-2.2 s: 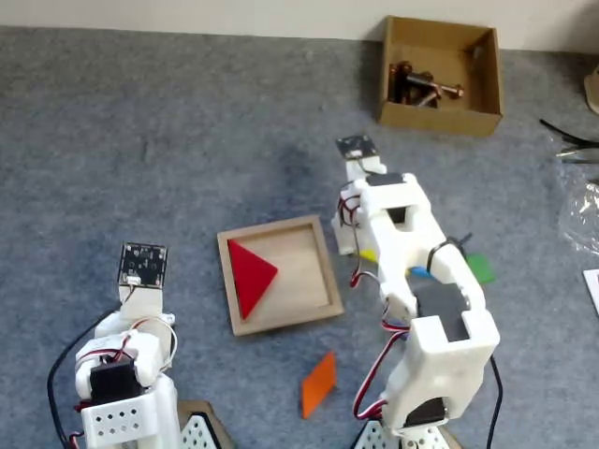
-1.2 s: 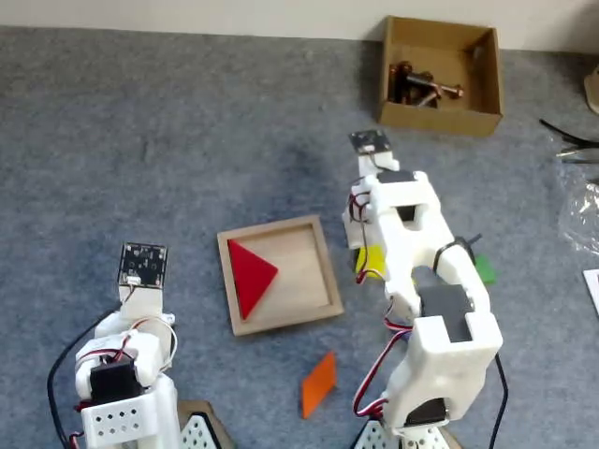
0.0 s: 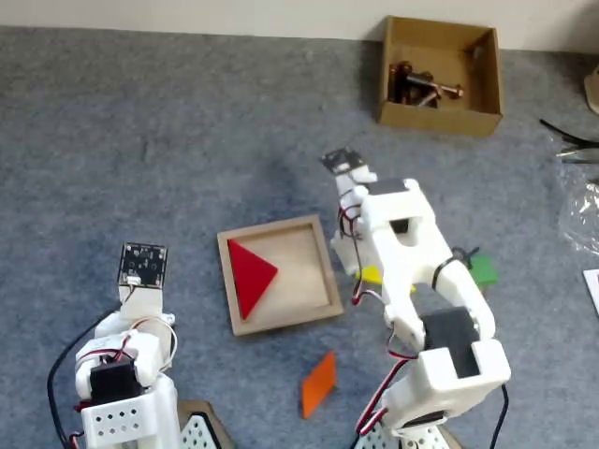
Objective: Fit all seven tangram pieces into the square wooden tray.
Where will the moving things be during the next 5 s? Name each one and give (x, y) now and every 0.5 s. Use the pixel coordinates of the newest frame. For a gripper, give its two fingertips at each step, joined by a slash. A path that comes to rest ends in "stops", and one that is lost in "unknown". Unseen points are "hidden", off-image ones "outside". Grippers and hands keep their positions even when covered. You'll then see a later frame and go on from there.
yellow triangle: (385, 266) (382, 265) (380, 265) (378, 263) (378, 263) (375, 260) (371, 257) (369, 249) (368, 237) stops
right gripper: (357, 268)/(394, 252) (359, 275)/(393, 257) (359, 278)/(393, 259) (359, 276)/(392, 258) (358, 275)/(390, 257) (359, 275)/(390, 258) (360, 274)/(389, 258) (368, 272)/(398, 258) (381, 267)/(413, 257) (358, 252)/(402, 236) (346, 248)/(392, 231)

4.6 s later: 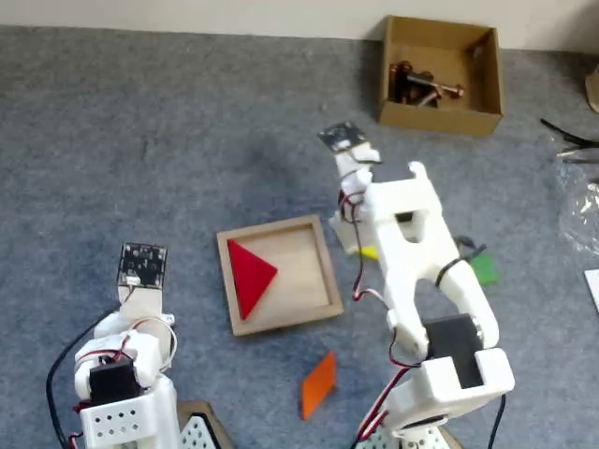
right gripper: (352, 248)/(399, 230) (344, 248)/(390, 231) (342, 247)/(387, 231) (342, 247)/(386, 231) (343, 249)/(385, 231) (344, 248)/(384, 231) (345, 247)/(384, 231) (347, 246)/(384, 231) (349, 248)/(383, 233) (349, 250)/(382, 234) (346, 239)/(379, 222)

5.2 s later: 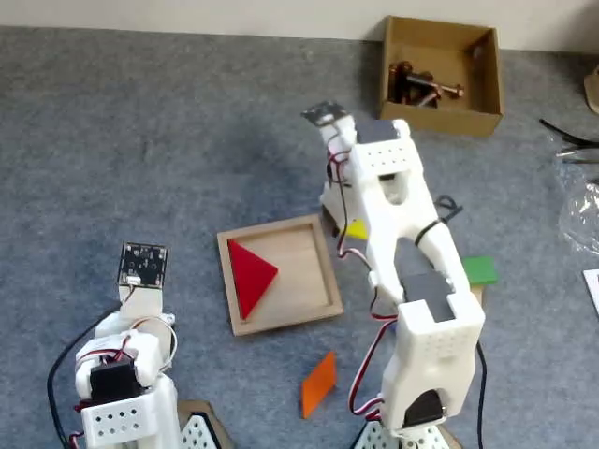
yellow triangle: (363, 216) (324, 223) (300, 229) (285, 239) (279, 242) (277, 239) (277, 239) (273, 241) stops
right gripper: (343, 227)/(376, 210) (311, 239)/(335, 213) (295, 250)/(306, 217) (287, 263)/(287, 227) (283, 265)/(279, 230) (281, 263)/(277, 227) (281, 262)/(277, 227) (277, 265)/(271, 229) (275, 266)/(268, 231) (277, 266)/(271, 231) (281, 268)/(275, 231)

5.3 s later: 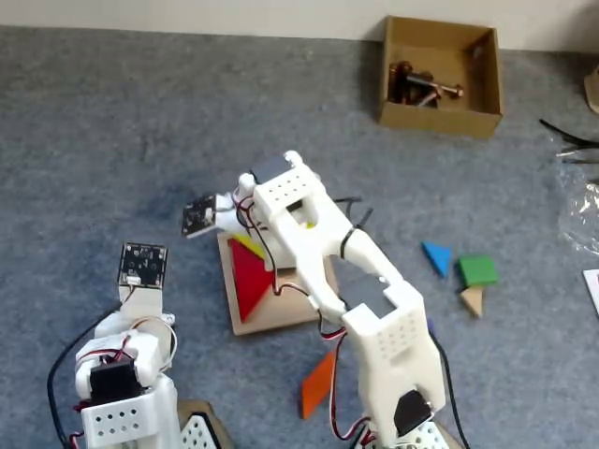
right gripper: (284, 268)/(278, 231) (284, 271)/(278, 232) (275, 268)/(271, 229) (277, 253)/(285, 219) (289, 238)/(312, 212) (300, 246)/(320, 227) (299, 247)/(314, 233) (293, 243)/(306, 231) (298, 227)/(312, 215) (303, 210)/(317, 200) (348, 213)/(363, 205)

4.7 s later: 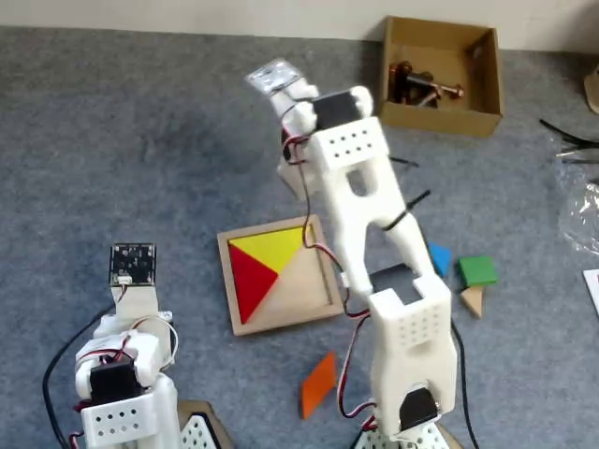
right gripper: (305, 204)/(319, 194) (377, 219)/(392, 212) (449, 234)/(465, 231) (496, 265)/(512, 267) (447, 274)/(465, 274) (408, 290)/(428, 285) (360, 340)/(380, 325) (327, 378)/(344, 354) (318, 392)/(329, 363) (318, 398)/(324, 365) (319, 401)/(321, 366)

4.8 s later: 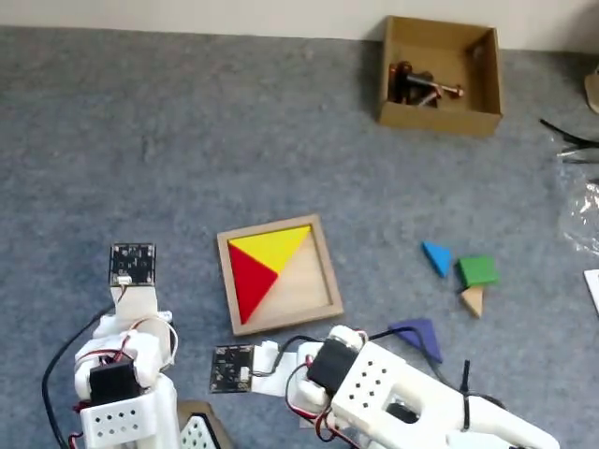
right gripper: (318, 401)/(321, 366) (319, 401)/(322, 368) (316, 399)/(318, 373) (318, 390)/(323, 367) (321, 366)/(334, 345) (330, 353)/(345, 334) (338, 342)/(355, 325) (339, 336)/(358, 321) (341, 329)/(361, 317) (347, 326)/(369, 316) (361, 326)/(385, 320)

